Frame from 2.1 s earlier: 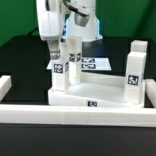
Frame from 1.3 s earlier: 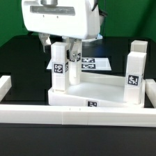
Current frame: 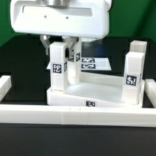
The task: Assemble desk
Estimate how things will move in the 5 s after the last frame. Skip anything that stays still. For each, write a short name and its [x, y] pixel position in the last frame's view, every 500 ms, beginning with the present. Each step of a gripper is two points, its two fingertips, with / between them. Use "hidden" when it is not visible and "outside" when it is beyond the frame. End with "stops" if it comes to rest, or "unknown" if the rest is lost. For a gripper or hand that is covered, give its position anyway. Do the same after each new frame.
gripper: [53, 55]/[66, 56] [54, 55]/[65, 57] [55, 55]/[61, 57] [58, 55]/[59, 58] [60, 55]/[57, 58] [61, 54]/[56, 60] [57, 54]/[61, 61] [52, 54]/[68, 61] [48, 55]/[74, 60] [44, 56]/[73, 59] [50, 57]/[67, 58]

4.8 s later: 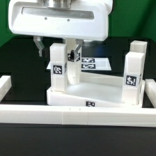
gripper: [46, 56]/[71, 58] [52, 57]/[65, 58] [53, 57]/[63, 59] [54, 56]/[59, 59] [57, 57]/[56, 60] [59, 57]/[56, 61] [55, 55]/[59, 63] [52, 55]/[68, 62] [50, 56]/[74, 61] [45, 57]/[74, 60] [43, 58]/[72, 59]

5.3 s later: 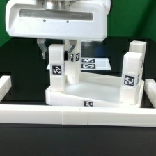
gripper: [47, 58]/[67, 59] [50, 58]/[63, 59] [50, 58]/[61, 60] [52, 58]/[58, 61] [55, 58]/[56, 62] [57, 58]/[53, 62] [59, 59]/[51, 62] [63, 57]/[52, 64] [58, 57]/[57, 64] [51, 56]/[65, 63] [45, 57]/[68, 62]

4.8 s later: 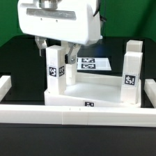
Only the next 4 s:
white desk leg: [57, 70] [57, 70] [57, 70] [57, 70] [57, 71] [57, 71] [58, 71] [59, 70] [61, 71]
white desk top with legs: [94, 91] [94, 91] [94, 91] [95, 90] [95, 91] [95, 91] [96, 91] [97, 90] [98, 91]
gripper: [47, 57]/[67, 62] [43, 58]/[67, 61] [49, 59]/[61, 60] [51, 58]/[59, 61] [53, 58]/[55, 61] [56, 58]/[53, 61] [58, 58]/[52, 61] [62, 57]/[54, 60] [71, 54]/[56, 59]

